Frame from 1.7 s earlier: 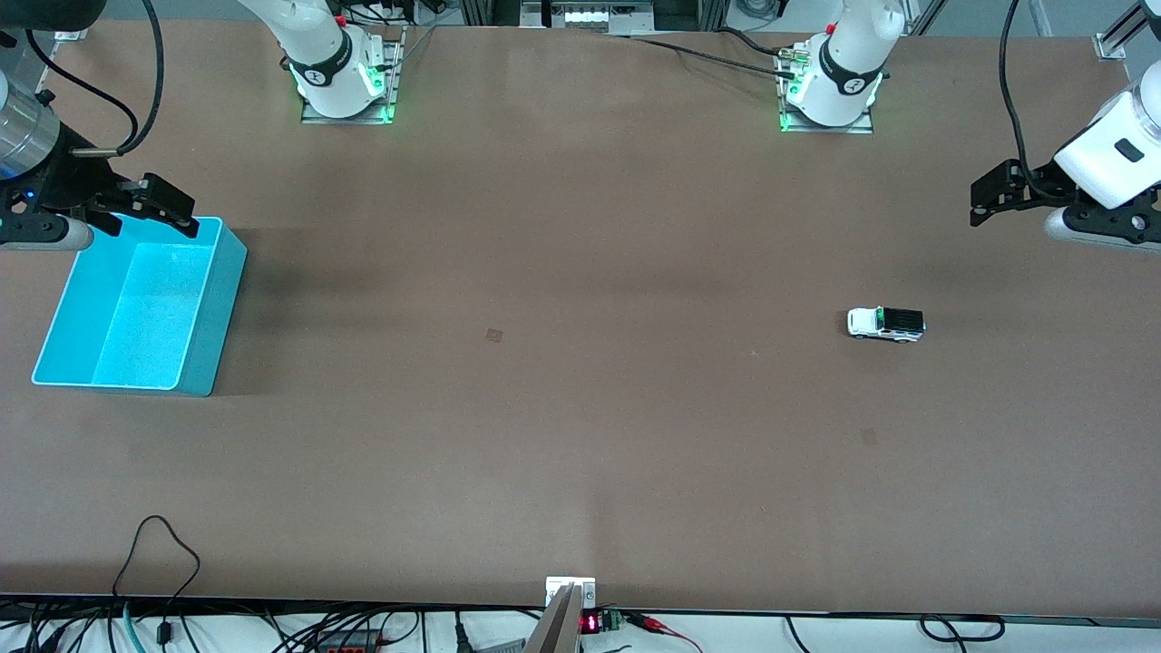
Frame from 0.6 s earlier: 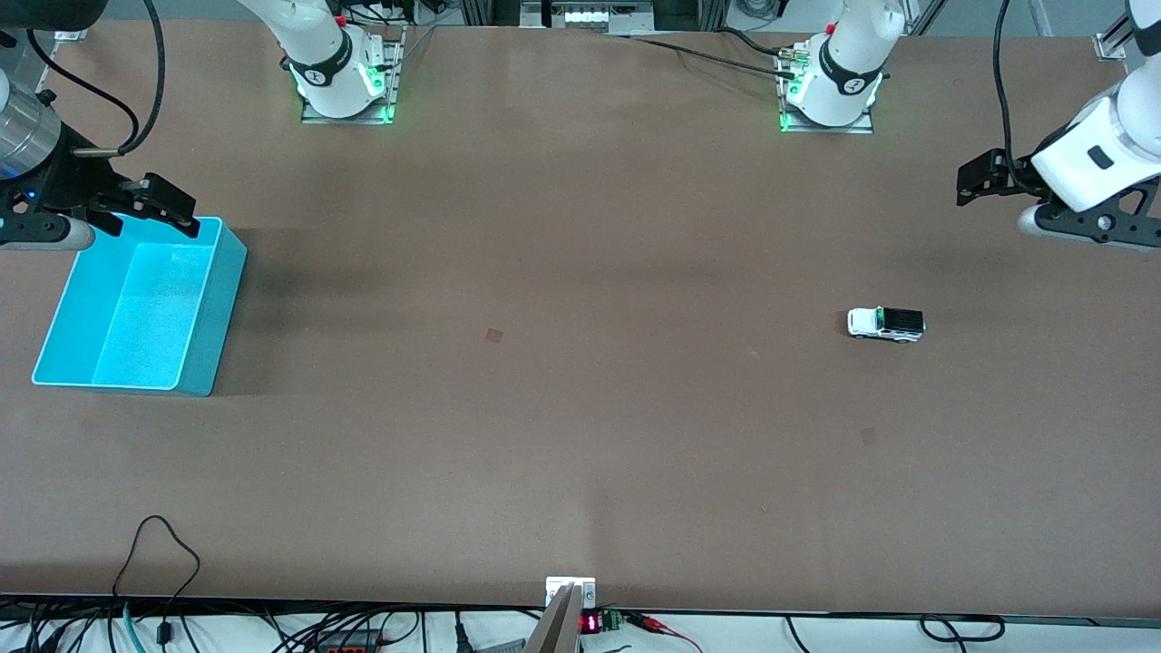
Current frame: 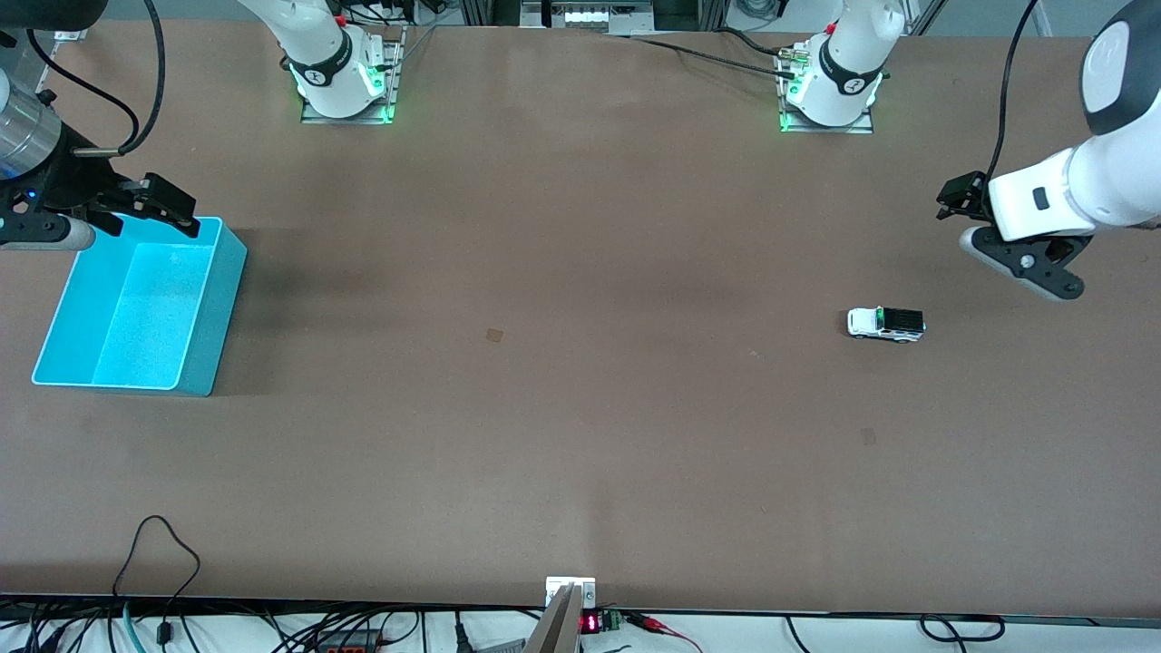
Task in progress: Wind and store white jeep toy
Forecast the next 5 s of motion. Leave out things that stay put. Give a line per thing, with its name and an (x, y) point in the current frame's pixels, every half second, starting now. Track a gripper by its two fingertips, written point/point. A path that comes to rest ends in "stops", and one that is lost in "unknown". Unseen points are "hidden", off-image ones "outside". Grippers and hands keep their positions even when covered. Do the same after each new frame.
white toy jeep: (885, 325) (885, 325) (885, 325) (885, 325) (885, 325) (885, 325) (889, 325) (906, 326) (944, 327) (978, 328) (990, 328)
robot's left gripper: (944, 213)/(1002, 246) (945, 253)/(977, 303) (930, 291)/(943, 340) (912, 303)/(916, 348) (898, 299)/(901, 343) (889, 310)/(889, 334) (889, 311)/(892, 334) (904, 311)/(909, 334) (946, 312)/(950, 335) (987, 315)/(990, 337) (992, 315)/(996, 338)

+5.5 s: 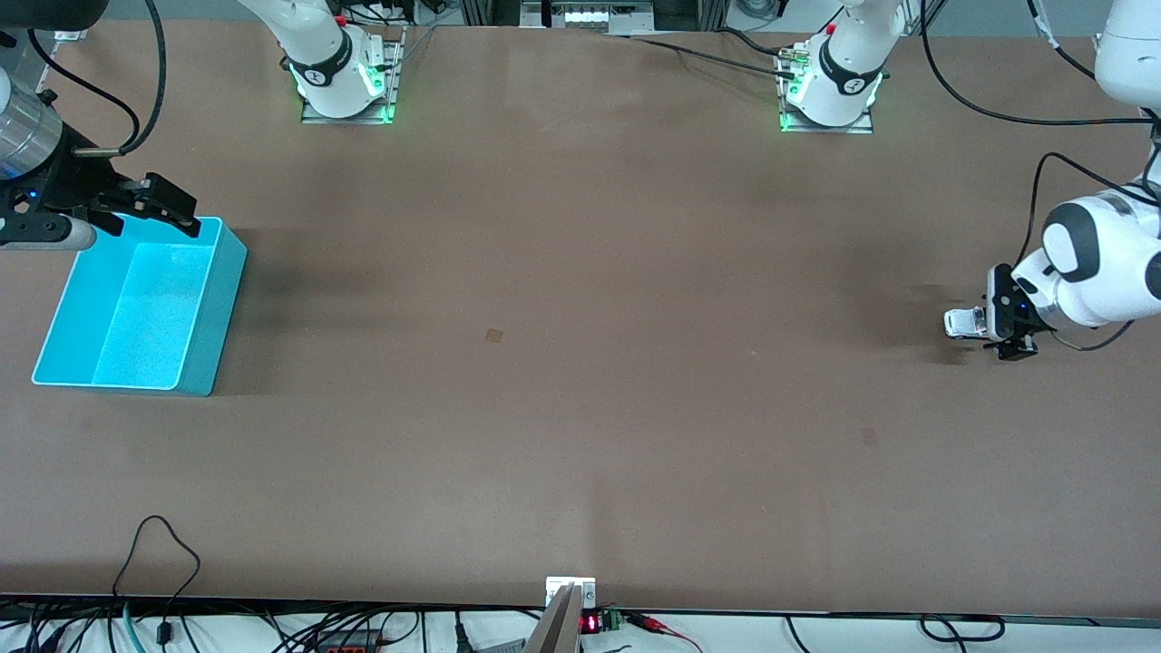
white toy jeep: (983, 325) (940, 321) (846, 317) (751, 312) (635, 306) (528, 299) (431, 294) (371, 290) (356, 290) stops
robot's left gripper: (987, 300)/(988, 343) (1011, 298)/(1015, 349) (1006, 278)/(1023, 333) (968, 263)/(1009, 310) (962, 258)/(1033, 274) (963, 244)/(1035, 246) (973, 226)/(1046, 227) (967, 227)/(1039, 228) (964, 222)/(1036, 223) (953, 222)/(1024, 225) (953, 220)/(1024, 224)
robot's right gripper: (123, 230)/(194, 231) (123, 230)/(194, 231) (124, 230)/(194, 231) (124, 230)/(194, 231) (124, 230)/(194, 231) (124, 230)/(194, 231) (124, 230)/(194, 231) (154, 240)/(222, 239) (242, 262)/(301, 243) (291, 301)/(328, 259) (317, 312)/(338, 265)

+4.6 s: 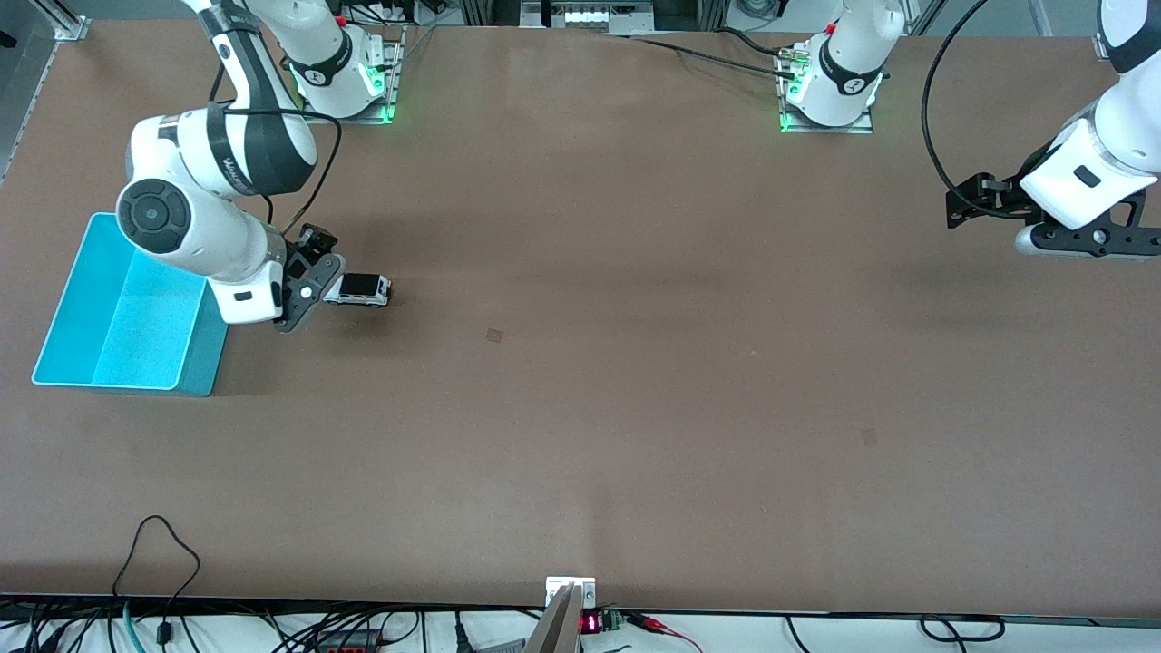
white toy jeep: (356, 290) (356, 290) (356, 290) (354, 291) (351, 294) (347, 297) (279, 292) (197, 284) (158, 265) (166, 273) (168, 275)
robot's right gripper: (295, 302)/(329, 259) (320, 312)/(340, 265) (339, 308)/(357, 265) (355, 311)/(372, 269) (362, 304)/(371, 280) (354, 308)/(363, 285) (277, 310)/(299, 290) (185, 296)/(214, 284) (138, 280)/(166, 275) (148, 287)/(174, 285) (155, 287)/(180, 285)

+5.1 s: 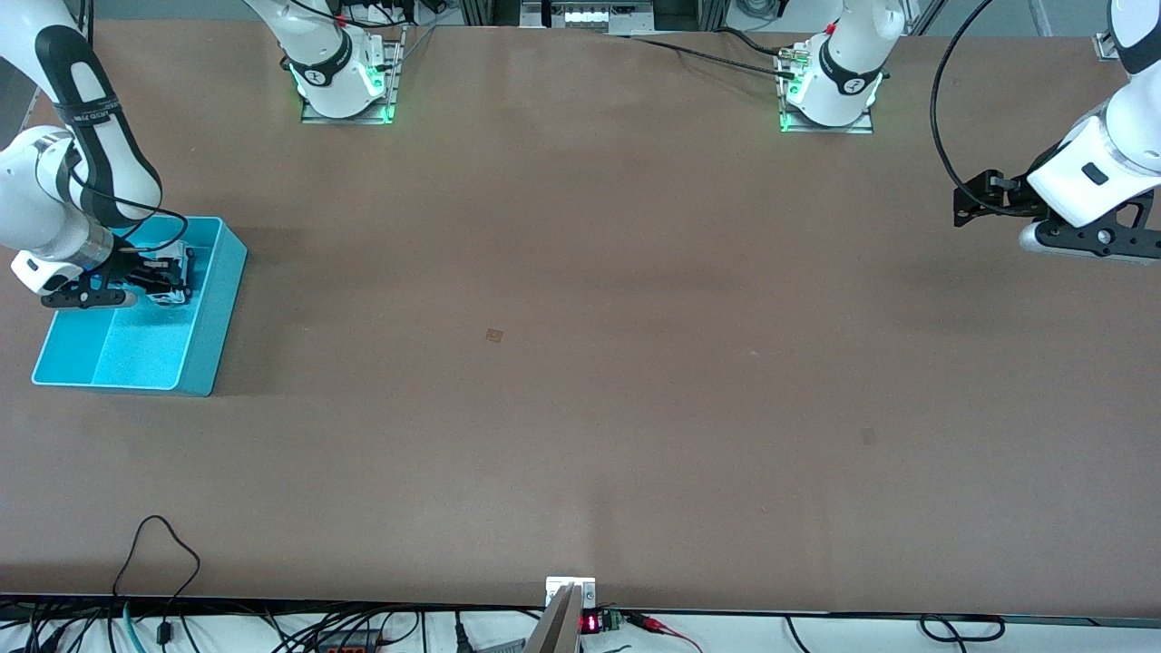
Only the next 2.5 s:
robot's right gripper: (153, 286)/(178, 285) (137, 288)/(177, 286) (87, 283)/(143, 275) (81, 283)/(143, 270) (100, 287)/(168, 271) (101, 246)/(173, 235)

